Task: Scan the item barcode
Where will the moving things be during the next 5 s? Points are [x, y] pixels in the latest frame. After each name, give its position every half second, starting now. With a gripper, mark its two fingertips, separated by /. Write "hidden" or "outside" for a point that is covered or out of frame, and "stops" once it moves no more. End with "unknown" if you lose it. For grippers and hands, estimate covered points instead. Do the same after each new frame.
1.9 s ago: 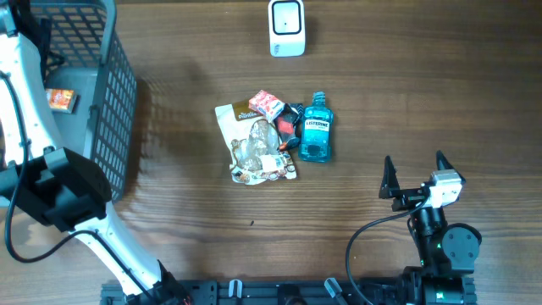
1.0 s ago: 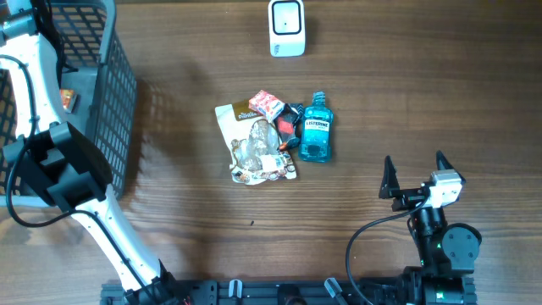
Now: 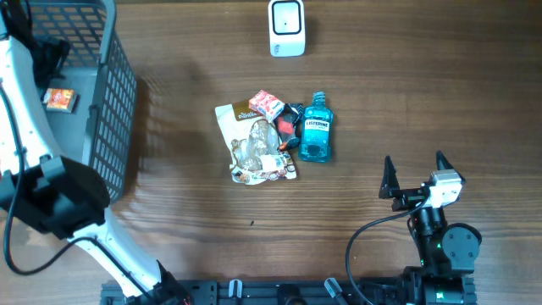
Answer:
grey plastic basket: [61, 100] [61, 100] [61, 100] [61, 100] [60, 105] [61, 118] stops
orange tissue pack: [58, 100] [58, 100] [58, 100] [58, 100] [58, 104] [58, 115] stops
robot's left gripper: [41, 107]/[61, 66] [36, 132]/[55, 95] [40, 128]/[40, 128] [26, 169]/[26, 169] [15, 202]/[15, 202] [16, 194]/[16, 194] [17, 136]/[26, 87] [38, 144]/[51, 105] [59, 126]/[74, 91] [57, 124]/[70, 92] [71, 118]/[72, 117]

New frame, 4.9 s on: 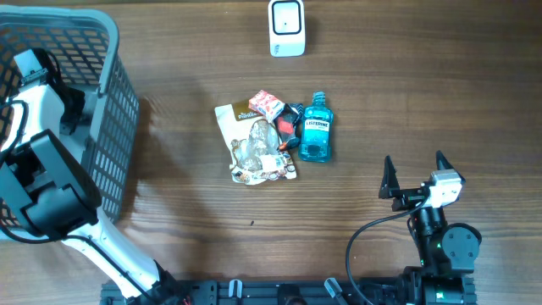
orange tissue pack: [59, 119] hidden hidden hidden [243, 130] stops
robot's left gripper: [69, 124]/[74, 112] [60, 112]/[61, 111] [138, 78]/[138, 76] [251, 123]/[263, 119] [242, 115]/[282, 102] [237, 96]/[282, 90] [110, 93]/[110, 93] [77, 92]/[77, 92] [125, 127]/[125, 127] [114, 111]/[114, 111] [124, 103]/[126, 102]

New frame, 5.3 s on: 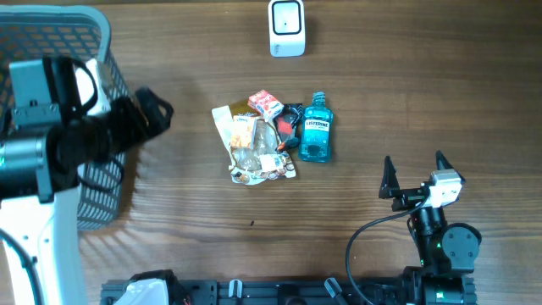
blue Listerine bottle: [316, 130] [316, 130] [316, 130] [316, 130] [316, 130] [316, 130] [316, 130] [316, 130] [318, 130] [322, 130] [327, 131]
robot's left gripper: [129, 136]/[172, 112] [130, 165]/[176, 144] [122, 170]/[171, 149] [122, 170]/[170, 149] [122, 169]/[170, 148] [122, 170]/[170, 148] [122, 170]/[170, 148] [122, 170]/[170, 148] [122, 166]/[170, 145] stops
robot's right gripper: [388, 157]/[435, 152] [388, 157]/[435, 152] [388, 157]/[435, 152] [382, 164]/[413, 145] [372, 124]/[405, 111] [289, 113]/[306, 120] [279, 138]/[315, 142] [314, 117]/[354, 125] [304, 127]/[342, 131] [311, 134]/[341, 135] [318, 124]/[350, 126]

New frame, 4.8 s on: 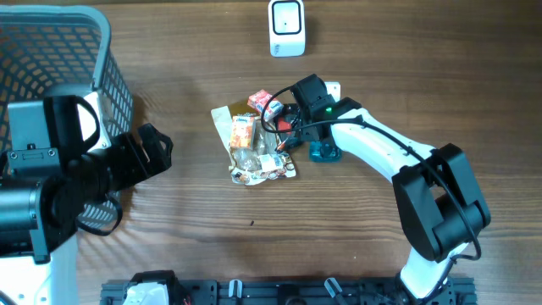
blue Listerine bottle: [325, 130] [330, 131] [334, 133] [327, 101] [302, 26] [289, 24] [335, 16] [476, 38] [505, 88] [534, 137] [540, 147]
robot's right gripper: [310, 127]/[340, 127] [315, 131]/[347, 133] [321, 135]/[345, 140] [315, 104]/[341, 106] [288, 18]/[315, 15] [267, 32]/[292, 30] [323, 12]/[350, 16] [535, 42]/outside [540, 120]/outside outside [386, 31]/[417, 47]

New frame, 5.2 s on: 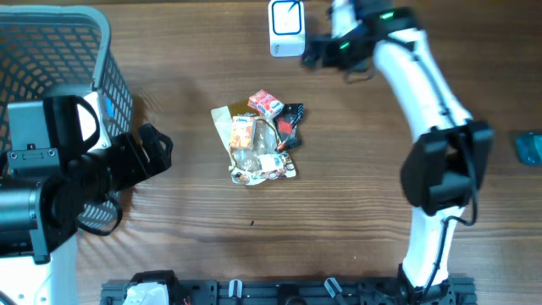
black and red packet: [289, 126] [290, 128] [298, 128] [302, 127] [309, 123] [318, 117] stops
robot's right gripper: [302, 64]/[336, 66] [287, 136]/[313, 135] [305, 138]/[336, 136] [297, 135]/[330, 131] [297, 137]/[318, 123] [316, 132]/[340, 128] [331, 135]/[358, 134] [323, 127]/[360, 120] [330, 123]/[370, 118] [342, 110]/[383, 105] [340, 108]/[381, 102]

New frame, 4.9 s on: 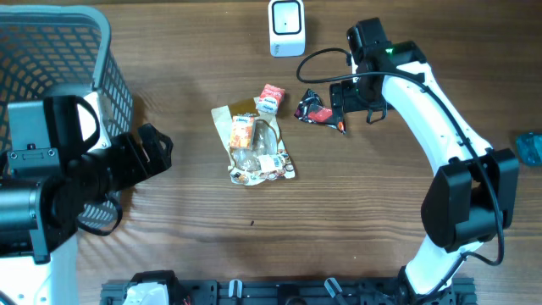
black and red packet: [321, 114] [321, 114] [321, 114] [321, 115] [323, 119] [324, 123] [325, 127] stops
robot's right gripper: [340, 108]/[381, 103] [336, 106]/[376, 96] [321, 111]/[355, 95] [308, 125]/[333, 107] [306, 144]/[334, 138] [305, 129]/[341, 126] [305, 119]/[339, 105] [316, 126]/[353, 124] [337, 116]/[377, 125] stops

